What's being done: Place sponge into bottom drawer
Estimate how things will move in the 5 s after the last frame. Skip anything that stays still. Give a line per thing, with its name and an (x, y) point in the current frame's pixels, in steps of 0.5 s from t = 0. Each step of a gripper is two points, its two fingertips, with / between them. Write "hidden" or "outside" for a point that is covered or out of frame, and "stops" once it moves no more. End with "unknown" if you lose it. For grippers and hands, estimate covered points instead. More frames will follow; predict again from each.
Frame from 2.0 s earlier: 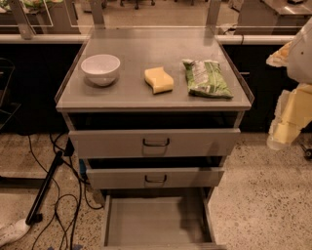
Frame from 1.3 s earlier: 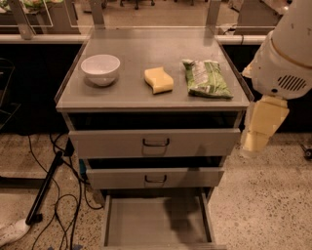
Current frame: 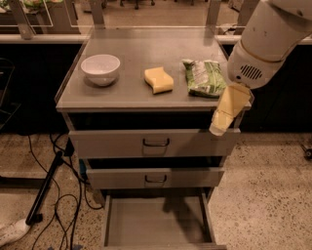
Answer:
robot gripper with yellow fingers: (216, 132)/(232, 67) (210, 131)/(230, 67) (194, 124)/(221, 66) (186, 115)/(216, 62) (176, 104)/(210, 58) (166, 93)/(204, 55) (155, 82)/(197, 51) (151, 81)/(194, 54) (147, 81)/(191, 56) (150, 81)/(193, 59) (149, 82)/(192, 60)

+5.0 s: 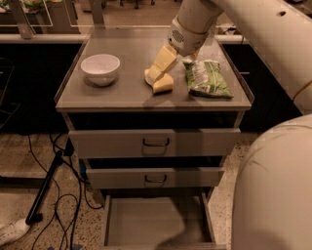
yellow sponge: (159, 80) (159, 80) (159, 80) (159, 80) (159, 80) (158, 81) (154, 84) (155, 83) (158, 81) (169, 78) (167, 80)
robot gripper with yellow fingers: (149, 82)/(192, 60) (145, 81)/(187, 62) (141, 81)/(182, 63) (135, 81)/(175, 68) (135, 82)/(172, 71) (139, 83)/(168, 73) (147, 83)/(160, 77) (148, 82)/(161, 77) (152, 81)/(164, 75) (163, 78)/(176, 72) (161, 79)/(174, 73)

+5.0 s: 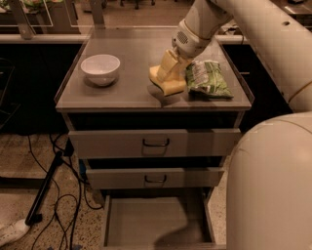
yellow sponge: (167, 80) (175, 91) (181, 114) (181, 122) (178, 142) (178, 144) (179, 158) (178, 174) (176, 183) (165, 198) (159, 205)
robot gripper with yellow fingers: (161, 79)/(174, 73) (168, 90)/(181, 83) (173, 113)/(187, 104) (172, 121)/(186, 113) (171, 141)/(184, 134) (170, 142)/(184, 135) (171, 155)/(185, 149) (170, 171)/(185, 167) (168, 180)/(183, 177) (158, 194)/(172, 194) (152, 201)/(166, 202)

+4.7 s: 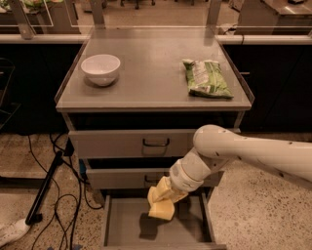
yellow sponge: (161, 204) (158, 206) (155, 208) (154, 210) (155, 211) (157, 214) (156, 217) (154, 218) (153, 219) (152, 219) (150, 219)
robot gripper with yellow fingers: (154, 199)/(168, 200) (152, 201)/(165, 203) (149, 203)/(162, 207) (148, 205)/(161, 210) (149, 207)/(162, 211) (151, 209)/(164, 215) (151, 211)/(163, 218) (150, 212)/(161, 220) (148, 212)/(159, 221) (148, 212)/(158, 222) (146, 213)/(157, 223)

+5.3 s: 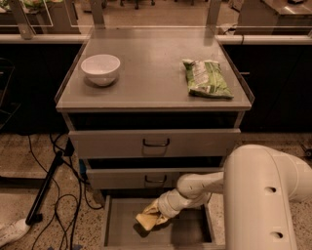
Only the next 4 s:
yellow sponge: (148, 219) (152, 223) (153, 225) (152, 227) (151, 229) stops
robot gripper with yellow fingers: (145, 213)/(156, 223) (149, 217)/(159, 228) (150, 219)/(160, 231) (150, 220)/(159, 233) (150, 222)/(158, 234) (148, 222)/(157, 235) stops

